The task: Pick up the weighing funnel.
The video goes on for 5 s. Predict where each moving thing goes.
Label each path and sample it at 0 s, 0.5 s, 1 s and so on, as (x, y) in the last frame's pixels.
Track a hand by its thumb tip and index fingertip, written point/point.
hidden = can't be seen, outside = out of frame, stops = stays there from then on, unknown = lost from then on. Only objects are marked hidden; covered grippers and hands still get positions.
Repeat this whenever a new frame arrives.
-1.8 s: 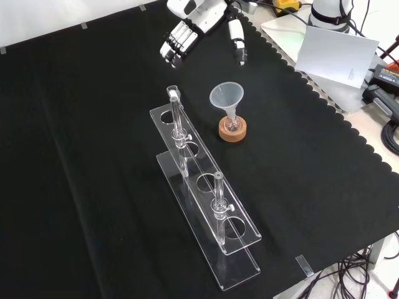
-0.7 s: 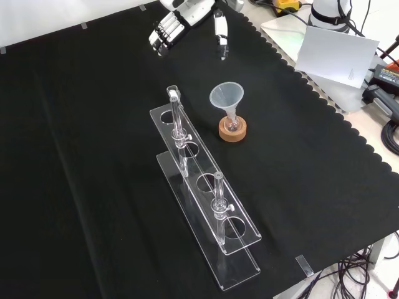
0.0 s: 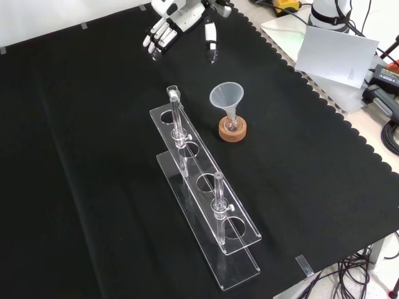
five-fingered robot hand: (212, 62)/(155, 59) (200, 66)/(149, 68) (195, 73)/(151, 77) (193, 80)/(156, 86) (193, 83)/(157, 88) (190, 86)/(156, 92) (188, 89)/(155, 95) (186, 92)/(155, 97) (185, 93)/(156, 100) (185, 94)/(163, 97) (187, 95)/(167, 96)

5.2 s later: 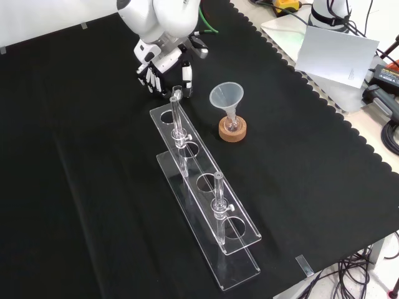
small glass weighing funnel: (178, 97) (179, 96) (179, 96) (179, 96) (178, 94) (176, 93) (175, 91) (174, 89) (173, 89) (173, 87) (173, 85)
five-fingered robot hand: (188, 96)/(167, 97) (190, 96)/(169, 95) (191, 95)/(171, 94) (190, 94)/(171, 93) (187, 93)/(169, 92) (186, 91)/(167, 89) (185, 89)/(167, 86) (184, 87)/(166, 84) (183, 88)/(165, 84) (183, 86)/(165, 82) (184, 84)/(165, 80)

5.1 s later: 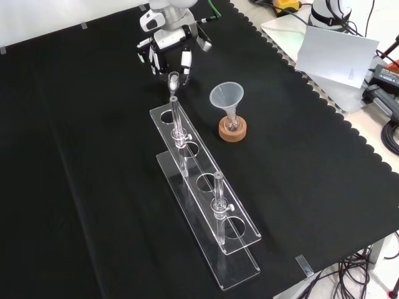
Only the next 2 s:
small glass weighing funnel: (173, 85) (171, 80) (170, 75) (170, 69) (170, 63)
five-fingered robot hand: (184, 83)/(165, 79) (182, 78)/(163, 75) (181, 74)/(161, 69) (181, 68)/(161, 62) (181, 62)/(161, 56)

